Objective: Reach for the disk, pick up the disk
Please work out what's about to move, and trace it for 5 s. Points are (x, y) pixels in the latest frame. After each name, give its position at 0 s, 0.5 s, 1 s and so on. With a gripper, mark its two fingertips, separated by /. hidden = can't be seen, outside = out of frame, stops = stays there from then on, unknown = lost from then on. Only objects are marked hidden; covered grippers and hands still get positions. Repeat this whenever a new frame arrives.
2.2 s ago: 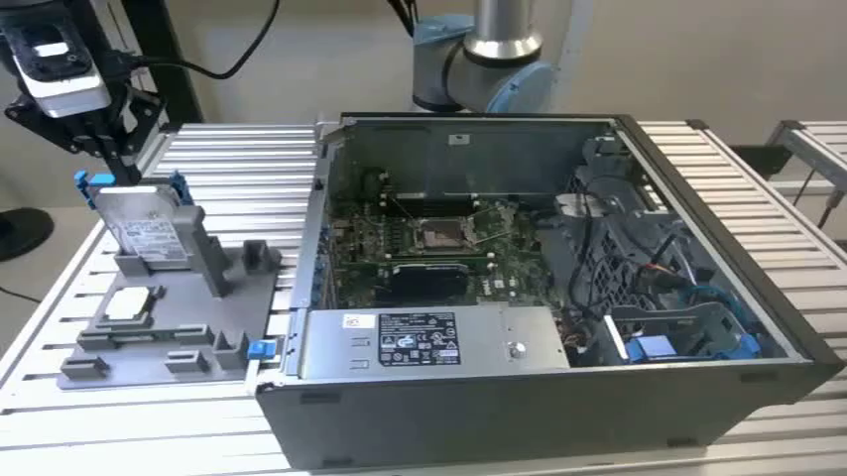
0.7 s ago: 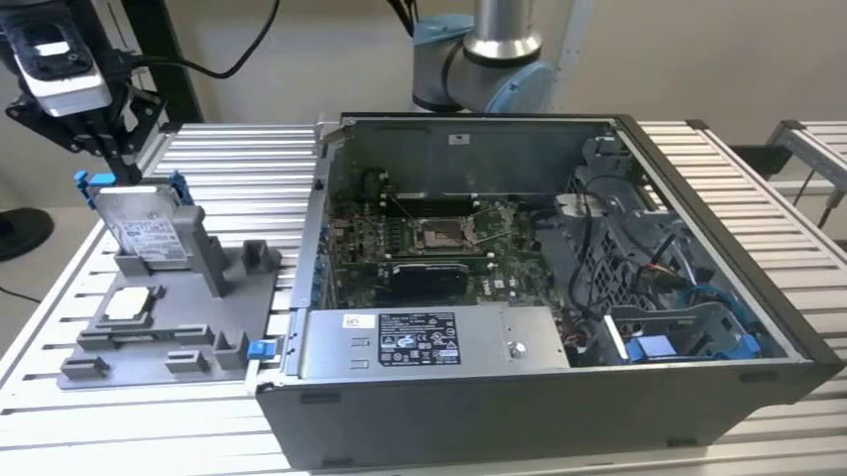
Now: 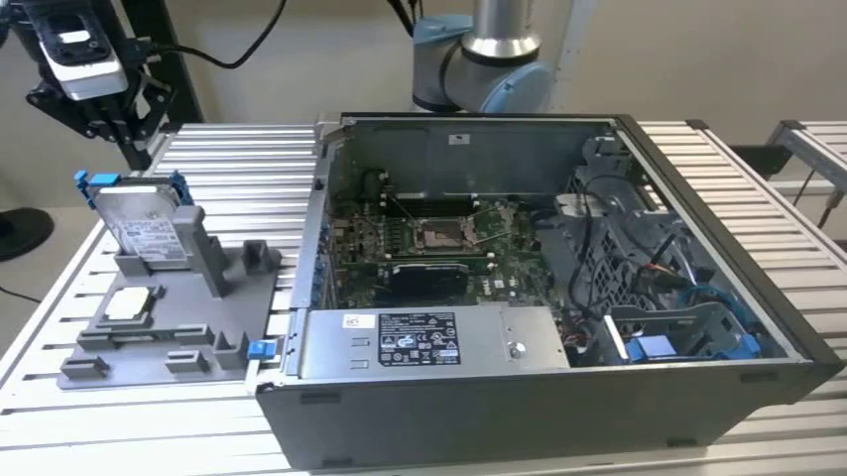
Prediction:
black robot gripper: (136, 169)/(146, 168) (130, 163)/(139, 162) (115, 160)/(124, 159) (100, 161)/(109, 159) (95, 163)/(105, 162) (91, 164)/(100, 163) stops

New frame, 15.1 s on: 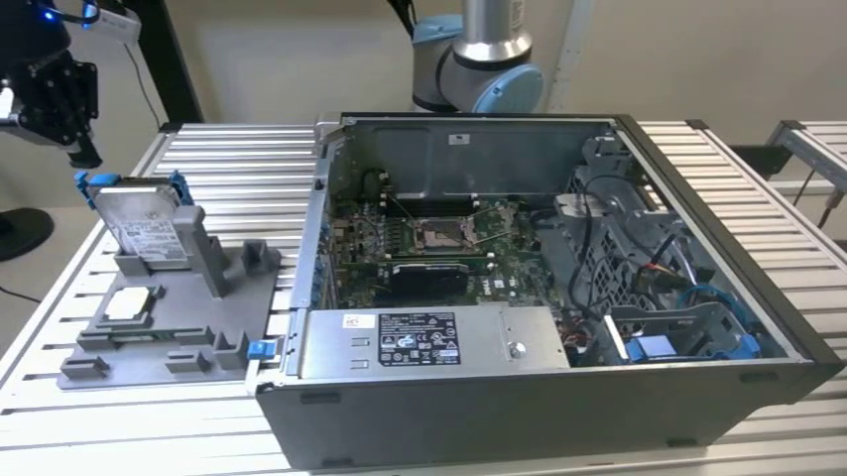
black robot gripper: (85, 168)/(90, 164) (81, 172)/(95, 160) (77, 176)/(99, 156) (79, 182)/(106, 156) (83, 186)/(110, 159) (86, 189)/(112, 163) (86, 189)/(112, 163) (87, 190)/(113, 164) (88, 193)/(114, 166) (92, 198)/(118, 172) (96, 203)/(122, 178)

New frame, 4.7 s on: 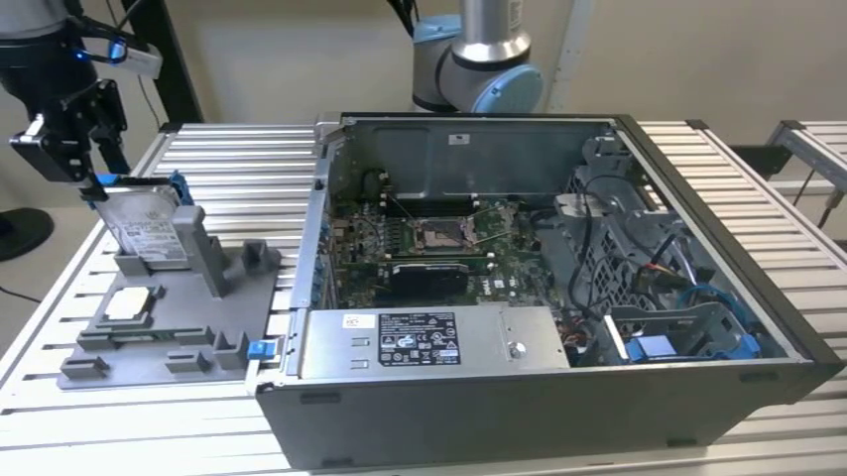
black robot gripper: (94, 201)/(120, 175) (97, 205)/(124, 180) (102, 212)/(127, 185) (105, 217)/(130, 191) (108, 222)/(133, 195) (110, 226)/(135, 200) (113, 230)/(137, 204) (115, 229)/(134, 208) stops

